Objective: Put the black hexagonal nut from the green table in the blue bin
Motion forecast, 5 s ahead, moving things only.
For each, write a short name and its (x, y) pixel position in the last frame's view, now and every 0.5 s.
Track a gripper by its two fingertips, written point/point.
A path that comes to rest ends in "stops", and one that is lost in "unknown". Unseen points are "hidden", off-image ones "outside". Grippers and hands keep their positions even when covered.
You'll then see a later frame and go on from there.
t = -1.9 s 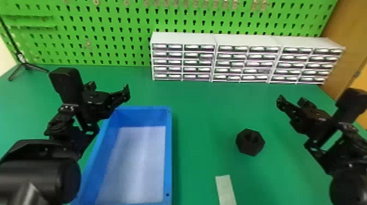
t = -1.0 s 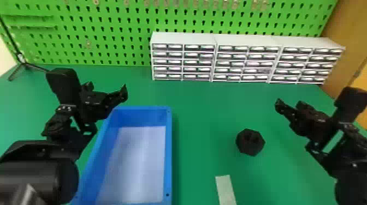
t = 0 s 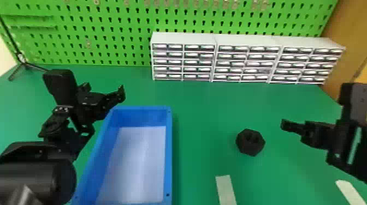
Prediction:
robot's right gripper: (282, 121)/(303, 124) (283, 139)/(305, 142) (293, 134)/(316, 137) (293, 135)/(315, 138) (277, 133)/(298, 134) (261, 127)/(279, 127) (249, 124)/(267, 123) (239, 123)/(255, 122) (241, 130)/(257, 129) (254, 135)/(271, 134) (264, 134)/(282, 134)

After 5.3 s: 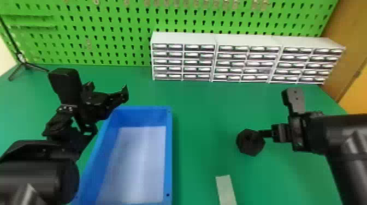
black hexagonal nut: (251, 142) (251, 142) (251, 142) (251, 142) (251, 142) (252, 142) (252, 142) (252, 137) (254, 117) (240, 87) (226, 57)
robot's right gripper: (260, 134)/(277, 133) (257, 132)/(273, 131) (255, 135)/(271, 134) (253, 136)/(269, 135) (252, 139)/(268, 137) (252, 141)/(267, 139) (254, 140)/(261, 139) (253, 138)/(260, 136) (265, 114)/(269, 113) (274, 64)/(279, 64) (228, 57)/(232, 59)

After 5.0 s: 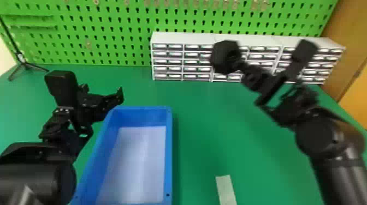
black hexagonal nut: (226, 57) (164, 86) (138, 105) (126, 127) (132, 151) (132, 125) stops
robot's left gripper: (86, 85)/(119, 88) (83, 83)/(116, 85) (81, 83)/(114, 85) (79, 82)/(112, 84) (77, 83)/(111, 84) (77, 83)/(111, 84) (77, 83)/(111, 85) (78, 85)/(111, 86) (79, 89)/(112, 89) (82, 92)/(114, 91) (83, 93)/(115, 92)
robot's right gripper: (228, 57)/(232, 59) (165, 84)/(168, 85) (136, 109)/(140, 109) (130, 118)/(134, 117) (128, 121)/(142, 119) (134, 118)/(149, 117) (177, 103)/(190, 104) (227, 101)/(241, 104) (266, 108)/(282, 113) (280, 113)/(297, 119) (283, 113)/(301, 119)

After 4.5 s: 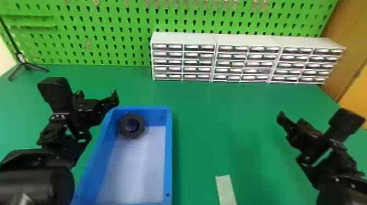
robot's right gripper: (280, 113)/(297, 119) (283, 113)/(301, 119) (278, 108)/(295, 113) (280, 109)/(296, 114) (279, 108)/(296, 113) (277, 106)/(294, 110) (276, 103)/(293, 107) (275, 102)/(292, 106) stops

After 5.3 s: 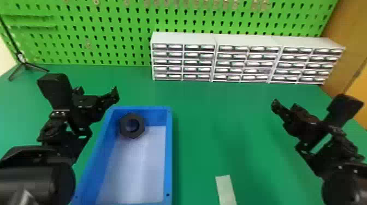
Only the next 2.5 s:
black hexagonal nut: (132, 125) (132, 125) (132, 125) (135, 127) (137, 129) (140, 131)

